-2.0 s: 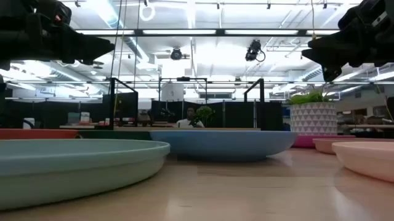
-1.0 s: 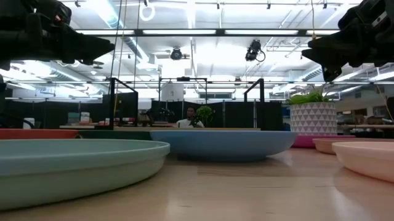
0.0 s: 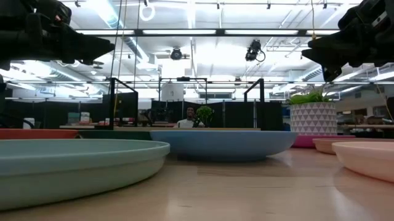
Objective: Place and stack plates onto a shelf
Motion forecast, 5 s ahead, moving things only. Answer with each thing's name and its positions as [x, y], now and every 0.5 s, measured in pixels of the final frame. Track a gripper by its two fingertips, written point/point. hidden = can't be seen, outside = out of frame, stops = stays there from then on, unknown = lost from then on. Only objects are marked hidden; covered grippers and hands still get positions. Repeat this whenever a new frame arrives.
robot's left gripper: [115, 48]/[110, 45] [115, 48]/[110, 45] [115, 48]/[110, 43] [115, 38]/[111, 30] [117, 40]/[115, 33] [111, 17]/[107, 9] [112, 8]/[107, 0] [110, 5]/outside [111, 7]/[106, 3] stops
robot's right gripper: [307, 46]/[302, 53] [307, 46]/[302, 53] [305, 40]/[301, 47] [298, 43]/[295, 48] [291, 65]/[288, 68] [280, 71]/[277, 75] [279, 92]/[276, 99] [299, 108]/[302, 111] [318, 129]/[321, 126] [316, 138]/[319, 133] [319, 143]/[321, 137]

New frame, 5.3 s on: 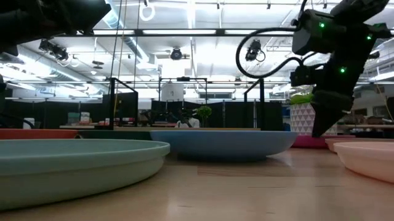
magenta plate: [315, 141] [315, 141] [321, 136] [312, 124] [267, 99] [224, 94] [218, 115] [225, 122] stops
robot's left gripper: [111, 7]/[106, 4] [112, 10]/[107, 6] [112, 11]/[107, 8] [112, 11]/[107, 7] [113, 14]/[107, 10] [113, 16]/[107, 12] [114, 22]/[108, 19] [114, 23]/[108, 19] [114, 28]/[108, 23] [126, 52]/[123, 47] [125, 79]/[119, 74]
robot's right gripper: [315, 136]/[317, 131] [315, 142]/[316, 137] [319, 143]/[319, 143] [313, 120]/[313, 120] [272, 74]/[272, 74] [232, 92]/[232, 92] [225, 118]/[225, 118] [225, 120]/[225, 119] [224, 93]/[224, 93] [236, 100]/[235, 100] [262, 100]/[261, 99]

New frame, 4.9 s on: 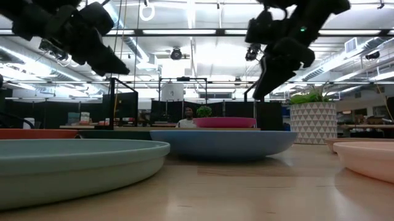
dark green plate: [127, 139] [127, 139] [127, 139] [131, 136] [154, 113] [197, 76] [219, 88] [222, 99] [221, 107] [222, 114] [224, 117]
robot's left gripper: [128, 74]/[123, 69] [117, 112]/[108, 110] [120, 139]/[111, 141] [118, 142]/[116, 142] [146, 100]/[146, 100] [199, 53]/[199, 52] [219, 85]/[219, 85] [226, 98]/[226, 98] [215, 109]/[215, 110] [216, 109]/[216, 110] [218, 86]/[214, 86]
robot's right gripper: [257, 98]/[256, 98] [266, 101]/[265, 101] [272, 91]/[270, 91] [273, 94]/[271, 94] [276, 93]/[273, 93] [288, 79]/[286, 80] [280, 74]/[279, 73] [285, 86]/[285, 85] [287, 86]/[287, 85] [286, 83]/[286, 82] [290, 91]/[289, 89]

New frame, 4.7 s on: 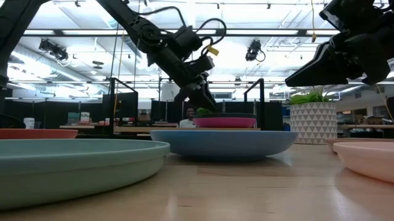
blue plate: [223, 145] [223, 145] [223, 145] [223, 145] [223, 145] [223, 145] [218, 129] [209, 81] [211, 55] [218, 77] [223, 96]
robot's left gripper: [218, 104]/[216, 108] [213, 87]/[208, 84] [209, 75]/[205, 72] [220, 104]/[213, 103] [224, 113]/[216, 120] [208, 135]/[200, 145] [200, 139]/[200, 140] [203, 41]/[202, 40] [204, 40]/[204, 40] [205, 71]/[204, 72] [208, 97]/[207, 98]
robot's right gripper: [287, 84]/[286, 82] [284, 85]/[283, 83] [277, 92]/[276, 90] [281, 94]/[279, 93] [286, 93]/[283, 92] [287, 94]/[284, 93] [287, 93]/[284, 92] [288, 94]/[285, 93] [287, 94]/[285, 94] [287, 94]/[286, 93] [277, 92]/[277, 90]

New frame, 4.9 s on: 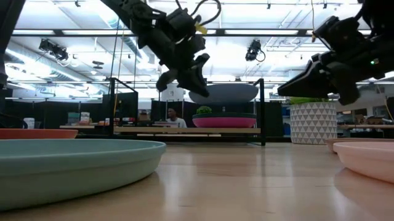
blue plate: [223, 95] [222, 103] [224, 111] stops
red-orange plate: [30, 137] [30, 137] [30, 137] [30, 137] [29, 137] [28, 136] [28, 136] [37, 135] [116, 107] [167, 97] [207, 92]
robot's left gripper: [209, 95]/[208, 95] [208, 101]/[208, 101] [212, 88]/[210, 92] [165, 102]/[164, 100] [110, 100]/[113, 100] [80, 125]/[86, 126] [56, 131]/[64, 133] [53, 145]/[57, 148] [99, 95]/[99, 94] [169, 79]/[169, 79] [193, 88]/[193, 88]
robot's right gripper: [278, 92]/[278, 90] [272, 92]/[273, 91] [269, 94]/[269, 92] [264, 91]/[263, 90] [264, 84]/[262, 82] [261, 81]/[258, 79] [256, 81]/[254, 79] [257, 78]/[254, 76] [261, 89]/[258, 87] [273, 102]/[269, 100] [283, 113]/[279, 110]

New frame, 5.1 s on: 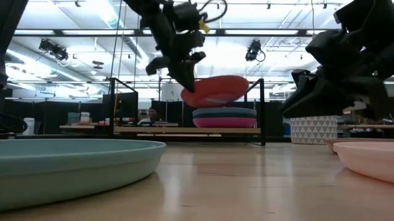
red-orange plate: [215, 91] [218, 98] [222, 105] [224, 109] stops
pale mint green plate: [68, 170] [68, 170] [68, 170] [68, 170] [68, 170] [68, 170] [68, 170] [74, 169] [82, 168] [86, 167] [81, 161]
robot's left gripper: [195, 92]/[194, 92] [203, 107]/[202, 108] [211, 94]/[209, 97] [197, 88]/[199, 86] [118, 85]/[117, 80] [125, 111]/[121, 111] [102, 129]/[95, 129] [87, 148]/[81, 149] [95, 133]/[92, 134] [97, 145]/[94, 145] [87, 152]/[86, 152]
robot's right gripper: [282, 114]/[278, 112] [276, 110]/[273, 108] [273, 104]/[270, 102] [267, 104]/[264, 101] [265, 97]/[262, 94] [262, 97]/[259, 94] [263, 103]/[260, 100] stops

